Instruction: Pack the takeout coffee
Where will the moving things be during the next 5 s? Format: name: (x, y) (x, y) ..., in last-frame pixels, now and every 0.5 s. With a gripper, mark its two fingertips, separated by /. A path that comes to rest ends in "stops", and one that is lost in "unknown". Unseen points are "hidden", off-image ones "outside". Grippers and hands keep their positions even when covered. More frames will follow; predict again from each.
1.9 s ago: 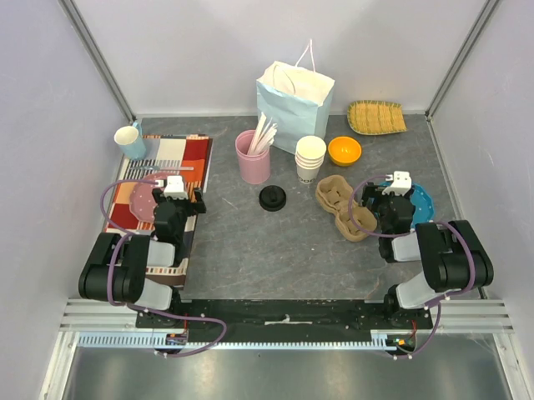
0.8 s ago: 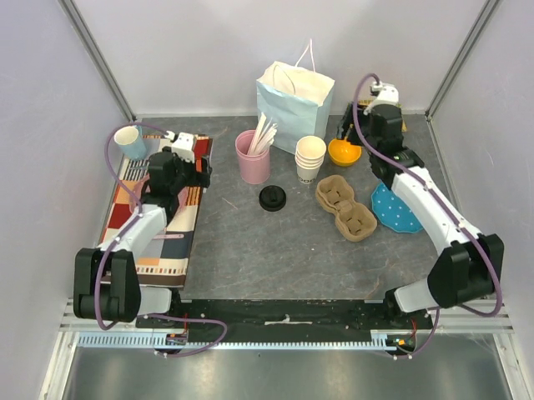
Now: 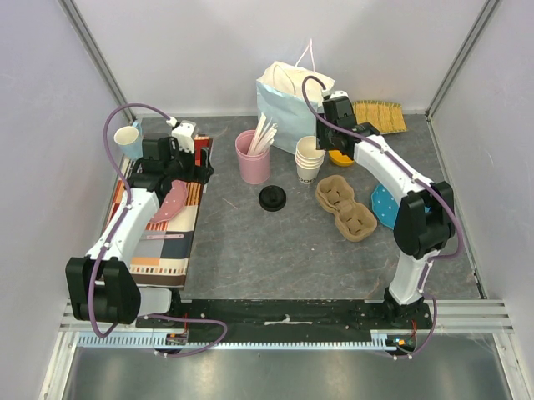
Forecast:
white paper cup: (310, 155) (309, 153) (308, 151) (311, 139) (297, 137) (278, 157) (254, 217) (244, 233) stops
robot's right gripper: (322, 143)/(333, 142) (325, 144)/(326, 143) (322, 139)/(322, 139) (326, 127)/(326, 127) (326, 110)/(326, 110) (282, 152)/(282, 152) (256, 209)/(256, 209) (253, 217)/(253, 217) (250, 216)/(251, 215) (243, 213)/(257, 200) (267, 179)/(282, 167)

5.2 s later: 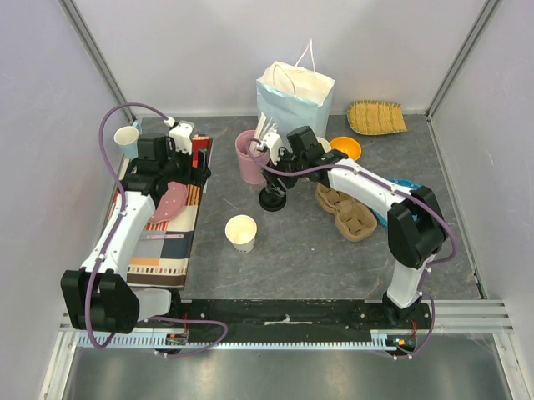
black cup lid: (272, 197) (272, 197) (272, 197) (272, 198) (272, 195) (267, 187) (254, 194) (238, 222) (240, 226) stops
robot's right gripper: (268, 190)/(277, 176) (275, 207)/(276, 192) (277, 210)/(275, 200) (275, 208)/(274, 205) (274, 207)/(274, 207) (272, 200)/(272, 200) (252, 200)/(252, 200) (238, 233)/(238, 233) (240, 236)/(240, 236) stops

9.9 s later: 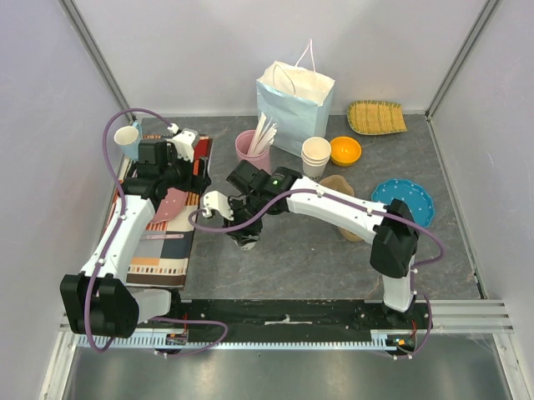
robot's left gripper: (189, 174)/(210, 181) (219, 194)/(219, 194) (228, 202)/(228, 202) (237, 227)/(237, 227) (237, 210)/(237, 210) (237, 218)/(237, 218) (236, 213)/(236, 213) (235, 211)/(235, 211) (225, 193)/(231, 199) (206, 174)/(227, 188) (204, 159)/(226, 172)
robot's right gripper: (240, 244)/(238, 230) (245, 212)/(245, 212) (239, 211)/(239, 211) (247, 221)/(247, 221) (243, 215)/(243, 215) (248, 223)/(248, 223) (246, 224)/(246, 224) (246, 223)/(246, 223) (248, 201)/(256, 190) (293, 125)/(318, 115) (298, 98)/(314, 84)

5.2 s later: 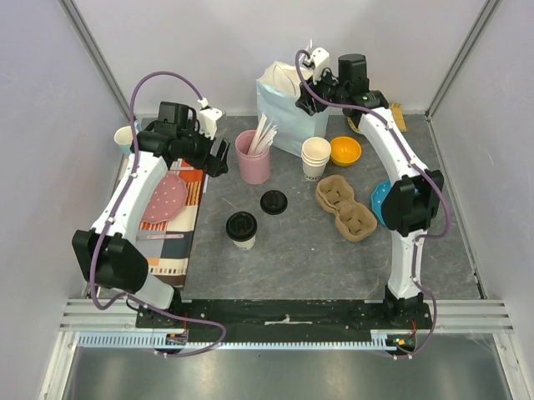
light blue paper bag: (294, 109) (294, 109) (296, 108) (300, 101) (312, 68) (328, 63) (328, 120) (323, 181) (320, 214) (309, 227) (297, 229)
robot's right gripper: (297, 104)/(306, 95) (299, 104)/(301, 102) (300, 102)/(300, 102) (305, 89)/(305, 89) (316, 64)/(316, 64) (343, 57)/(343, 57) (357, 119)/(357, 119) (342, 181)/(342, 181) (333, 203)/(333, 203) (314, 216)/(314, 216) (298, 227)/(298, 227)

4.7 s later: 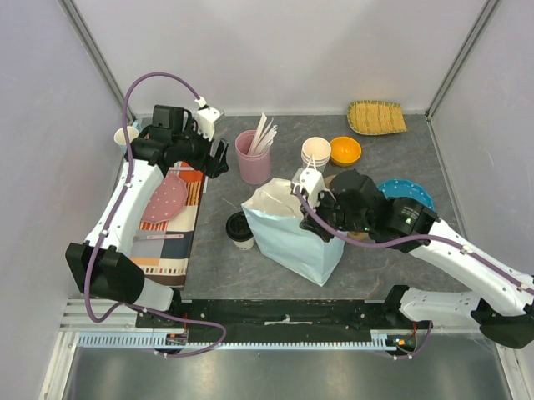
robot's right gripper: (301, 224)/(301, 224) (295, 239)/(301, 229) (283, 241)/(295, 209) (321, 130)/(354, 115) (384, 177)/(400, 179) (359, 202)/(373, 199) (344, 194)/(356, 194) (344, 185)/(358, 196) (351, 194)/(361, 205) (344, 198)/(354, 209) (345, 200)/(351, 206)

